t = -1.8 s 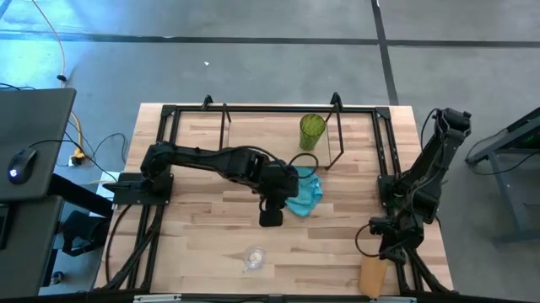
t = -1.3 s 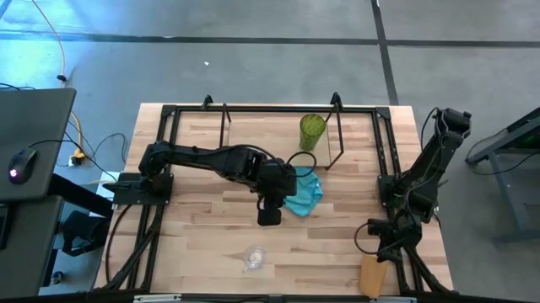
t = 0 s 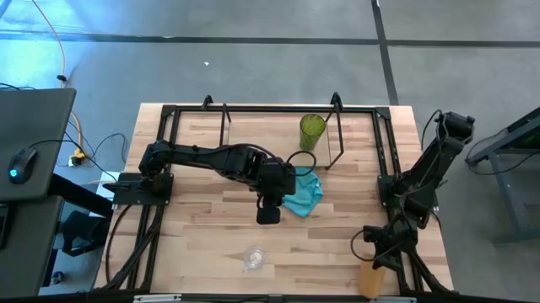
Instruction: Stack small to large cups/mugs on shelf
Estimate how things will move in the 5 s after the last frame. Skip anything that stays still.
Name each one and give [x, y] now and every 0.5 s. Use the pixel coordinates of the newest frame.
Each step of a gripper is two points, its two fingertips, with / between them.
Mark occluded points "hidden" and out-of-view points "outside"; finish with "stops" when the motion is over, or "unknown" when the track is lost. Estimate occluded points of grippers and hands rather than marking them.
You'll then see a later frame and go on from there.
orange cup: [371, 275] hidden hidden hidden hidden hidden [339, 232] [337, 238] stops
robot's left gripper: [283, 197]/[283, 202] [278, 192]/[278, 197] [275, 188]/[275, 193] [273, 187]/[273, 192] [272, 187]/[272, 192] [272, 187]/[272, 192] [272, 187]/[272, 192] [274, 187]/[274, 192] [280, 189]/[280, 194] [301, 200]/[301, 205] [322, 208]/[322, 212]
robot's right gripper: [373, 267]/[373, 267] [356, 242]/[356, 242] [342, 236]/[342, 236] [341, 228]/[341, 228] [337, 233]/[337, 233] [335, 238]/[336, 232] [334, 241]/[335, 235] [334, 236]/[335, 230] [331, 220]/[331, 213] [351, 185]/[351, 177] [372, 150]/[373, 142]

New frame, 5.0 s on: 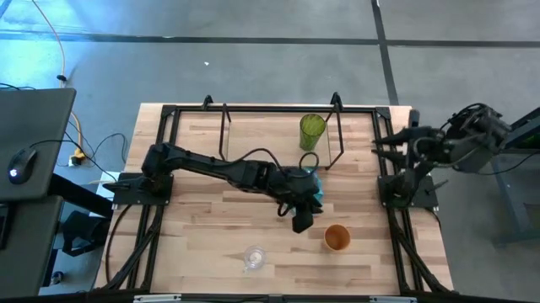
robot's left gripper: [322, 208]/[322, 212] [324, 220]/[325, 224] [329, 224]/[331, 227] [333, 223]/[334, 227] [332, 225]/[333, 228] [330, 227]/[331, 231] [329, 228]/[330, 232] [329, 227]/[330, 231] [317, 227]/[318, 231] [304, 230]/[305, 234] [288, 224]/[289, 228]
robot's right gripper: [372, 150]/[373, 142] [383, 135]/[384, 128] [384, 137]/[384, 129] [384, 137]/[384, 129] [384, 138]/[384, 131] [384, 139]/[384, 131] [384, 139]/[384, 132] [384, 143]/[384, 135] [382, 171]/[381, 165] [371, 218]/[370, 213] [366, 237]/[365, 232]

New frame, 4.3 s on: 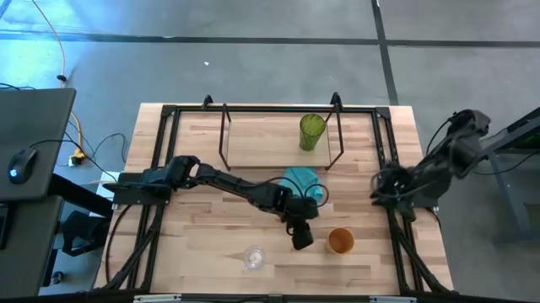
orange cup: [339, 241] [339, 241] [339, 241] [339, 241] [333, 240] [324, 238] [314, 236] [301, 235] [291, 231] stops
robot's left gripper: [308, 230]/[309, 234] [297, 229]/[298, 232] [284, 217]/[285, 221] [278, 203]/[279, 208] [274, 205]/[276, 209] [268, 202]/[270, 207] [262, 198]/[263, 202] [253, 194]/[255, 199] [255, 193]/[256, 198] [265, 212]/[266, 216] [278, 217]/[280, 221]
robot's right gripper: [372, 203]/[370, 197] [368, 230]/[367, 225] [361, 237]/[360, 231] [355, 247]/[354, 241] [344, 248]/[344, 242] [330, 242]/[330, 237] [323, 246]/[323, 240] [311, 241]/[311, 236] [307, 235]/[307, 230] [312, 223]/[312, 217] [324, 206]/[323, 197]

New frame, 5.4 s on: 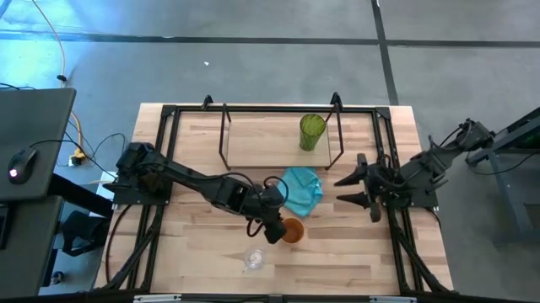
robot's left gripper: [281, 216]/[283, 220] [283, 220]/[285, 224] [285, 224]/[288, 227] [288, 223]/[290, 226] [293, 211]/[295, 215] [280, 213]/[282, 217] [278, 212]/[281, 220] [273, 206]/[281, 222] [279, 208]/[285, 219] stops

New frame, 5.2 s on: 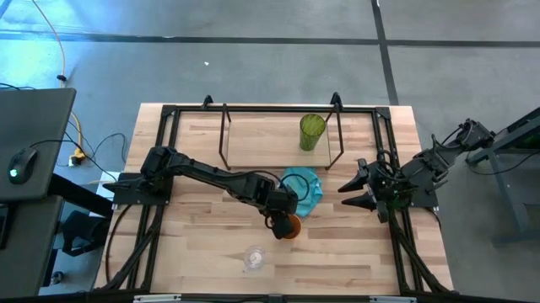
orange cup: [289, 226] [286, 227] [284, 216] [281, 204] [279, 183] [278, 155] [278, 138] stops
robot's left gripper: [281, 213]/[285, 220] [282, 216]/[283, 217] [277, 217]/[277, 217] [278, 200]/[278, 200] [276, 171]/[276, 171] [273, 139]/[273, 139] [274, 123]/[274, 123] [274, 120]/[274, 120] [272, 124]/[272, 124] stops
robot's right gripper: [342, 202]/[338, 191] [342, 202]/[338, 191] [342, 202]/[338, 191] [339, 206]/[335, 195] [335, 213]/[332, 202] [335, 212]/[332, 202] [333, 207]/[331, 197] [331, 201]/[329, 191] stops

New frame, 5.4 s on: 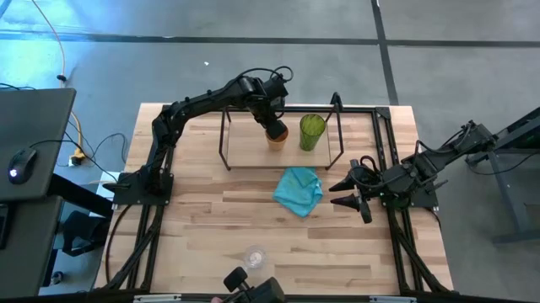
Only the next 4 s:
robot's left gripper: [272, 124]/[272, 124] [272, 126]/[272, 126] [272, 126]/[272, 126] [271, 126]/[272, 127] [271, 125]/[273, 127] [272, 126]/[273, 128] [270, 122]/[271, 124] [262, 120]/[264, 122] [255, 163]/[256, 165]

